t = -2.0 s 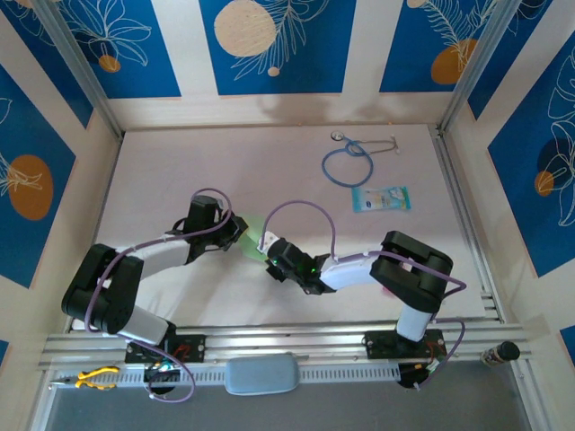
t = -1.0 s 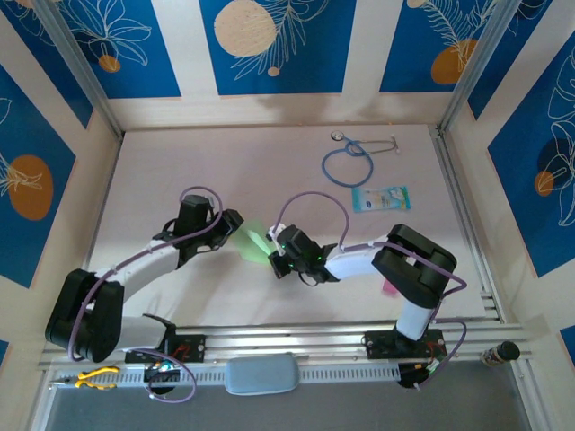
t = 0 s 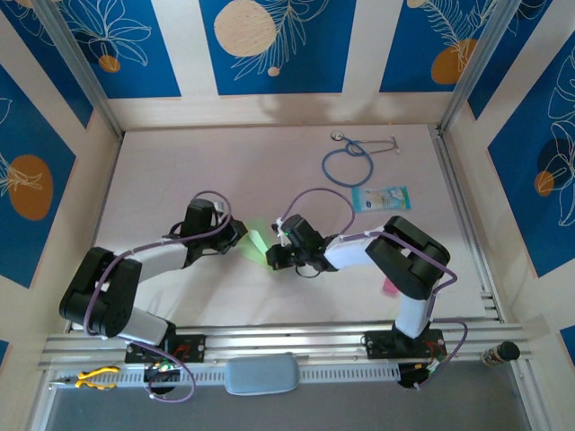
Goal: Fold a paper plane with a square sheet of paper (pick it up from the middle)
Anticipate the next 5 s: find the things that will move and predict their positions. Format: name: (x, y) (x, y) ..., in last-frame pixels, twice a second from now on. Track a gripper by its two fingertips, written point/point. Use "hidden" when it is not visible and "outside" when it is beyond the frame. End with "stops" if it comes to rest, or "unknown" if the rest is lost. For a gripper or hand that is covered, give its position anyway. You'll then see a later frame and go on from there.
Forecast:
robot's left gripper: (247, 231)/(247, 230) (244, 239)/(244, 239) (243, 245)/(243, 244) (239, 249)/(240, 249) (238, 250)/(239, 249) (238, 250)/(238, 249) (239, 248)/(241, 246) (236, 236)/(247, 225) (236, 243)/(248, 231) (243, 240)/(247, 236) (245, 239)/(248, 236)

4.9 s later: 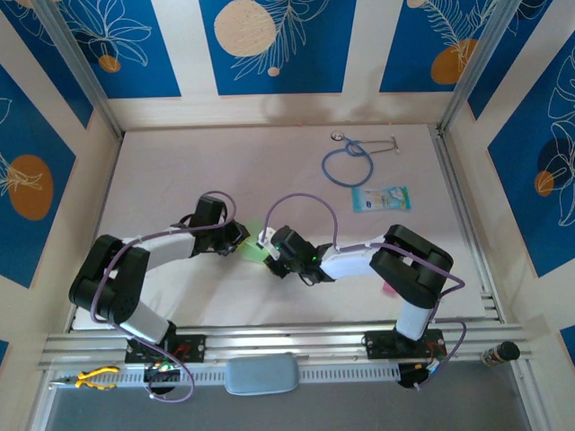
green folded paper: (254, 242) (254, 241) (255, 240) (255, 240) (257, 240) (260, 240) (263, 242) stops
robot's left gripper: (244, 240)/(247, 236) (248, 235)/(248, 235) (248, 235)/(248, 235) (246, 235)/(249, 231) (234, 235)/(240, 229) (242, 241)/(243, 240) (250, 236)/(250, 236) (251, 242)/(251, 242) (251, 242)/(252, 242) (258, 238)/(258, 238) (256, 243)/(256, 243)
robot's right gripper: (269, 258)/(272, 254) (266, 257)/(269, 252) (266, 252)/(269, 248) (269, 250)/(269, 250) (272, 251)/(272, 251) (276, 247)/(276, 247) (273, 247)/(273, 247) (275, 253)/(275, 253) stops

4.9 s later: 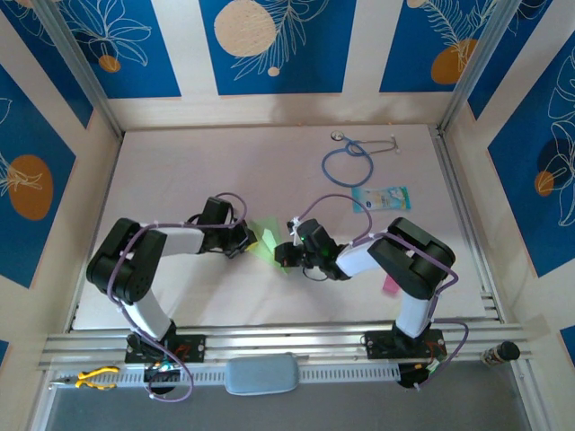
robot's left gripper: (256, 243)/(257, 243) (255, 244)/(255, 244) (254, 244)/(254, 244) (258, 236)/(258, 236) (269, 237)/(269, 237) (270, 235)/(270, 235) (270, 235)/(270, 234) (270, 235)/(271, 235) (270, 236)/(271, 235) (271, 235)/(272, 235) (271, 231)/(275, 229)

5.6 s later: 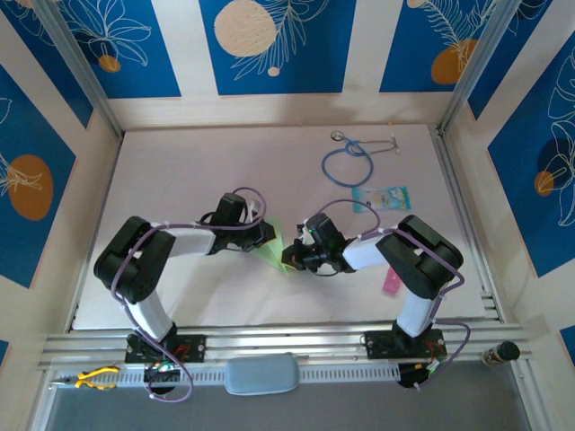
robot's right gripper: (282, 261)/(282, 261) (281, 260)/(282, 261) (284, 265)/(287, 266) (287, 267)/(289, 267) (290, 271)/(291, 271) (290, 272)/(290, 272) (291, 274)/(292, 274) (284, 257)/(285, 257) (279, 262)/(279, 262) (283, 270)/(283, 270) (292, 277)/(292, 278)

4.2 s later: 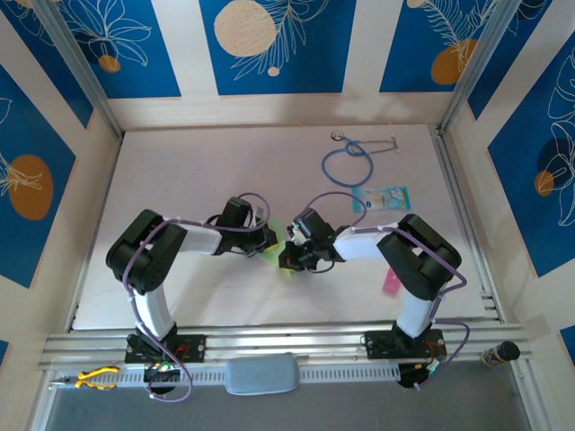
robot's left gripper: (277, 243)/(277, 243) (277, 243)/(277, 243) (276, 242)/(276, 242) (276, 242)/(276, 241) (275, 242)/(276, 241) (274, 242)/(275, 241) (273, 244)/(274, 244) (269, 239)/(270, 238) (257, 225)/(258, 224) (250, 216)/(252, 214) (263, 219)/(264, 218)
robot's right gripper: (281, 266)/(281, 266) (286, 275)/(286, 275) (288, 264)/(288, 264) (279, 250)/(279, 250) (282, 255)/(282, 255) stops

